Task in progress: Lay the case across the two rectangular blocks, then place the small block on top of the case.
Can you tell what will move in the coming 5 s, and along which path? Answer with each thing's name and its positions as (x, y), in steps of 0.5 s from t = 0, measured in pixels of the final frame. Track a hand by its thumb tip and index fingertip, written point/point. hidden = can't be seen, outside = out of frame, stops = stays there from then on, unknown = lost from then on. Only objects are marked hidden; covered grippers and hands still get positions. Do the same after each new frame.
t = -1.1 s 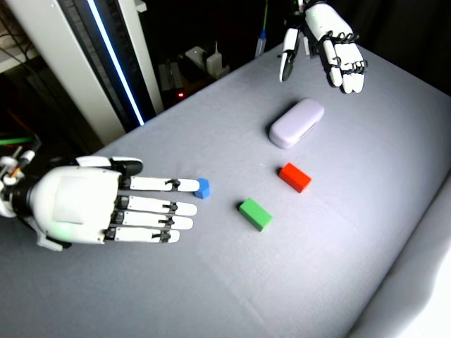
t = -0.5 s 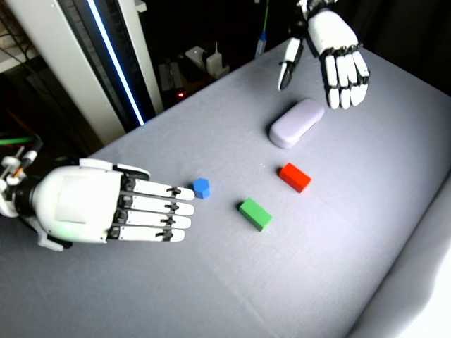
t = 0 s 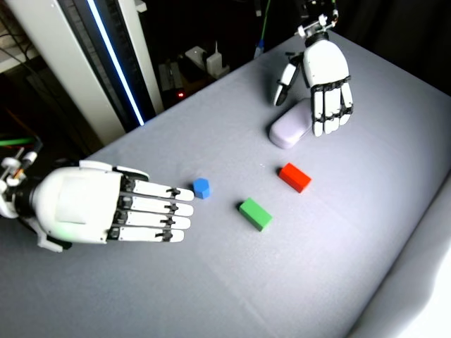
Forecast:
lavender case: (297, 123) (290, 121) (285, 134) (280, 158) (276, 179) (278, 187) (274, 191) stops
left robot hand: (148, 179)/(193, 195) (148, 179)/(193, 195) (149, 179)/(192, 195) (150, 179)/(190, 194) (151, 179)/(189, 194) (151, 180)/(190, 194) (151, 180)/(190, 194) (155, 178)/(195, 191) (159, 176)/(200, 187) (185, 182)/(221, 182) (193, 187)/(219, 187)
right robot hand: (277, 104)/(318, 135) (281, 107)/(310, 133) (282, 121)/(305, 148) (279, 142)/(304, 174) (276, 161)/(303, 196) (277, 169)/(304, 204) (270, 168)/(300, 206) (280, 136)/(317, 158) (295, 96)/(340, 99) (292, 85)/(343, 81) (291, 84)/(341, 80)

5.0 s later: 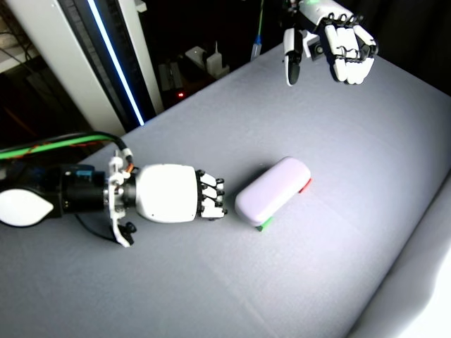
left robot hand: (193, 187)/(219, 187) (194, 187)/(217, 187) (194, 187)/(215, 187) (195, 187)/(213, 187) (196, 181)/(215, 180) (213, 182)/(234, 180) (234, 187)/(255, 185) (243, 192)/(265, 190) (253, 197)/(275, 195) (244, 185)/(276, 182) (221, 162)/(270, 156)
right robot hand: (291, 84)/(341, 80) (289, 85)/(340, 83) (288, 86)/(338, 85) (286, 87)/(337, 88) (287, 88)/(336, 90) (286, 89)/(335, 92) (284, 91)/(333, 94) (284, 92)/(332, 96) (283, 93)/(330, 97) (284, 90)/(332, 92) (286, 84)/(338, 82)

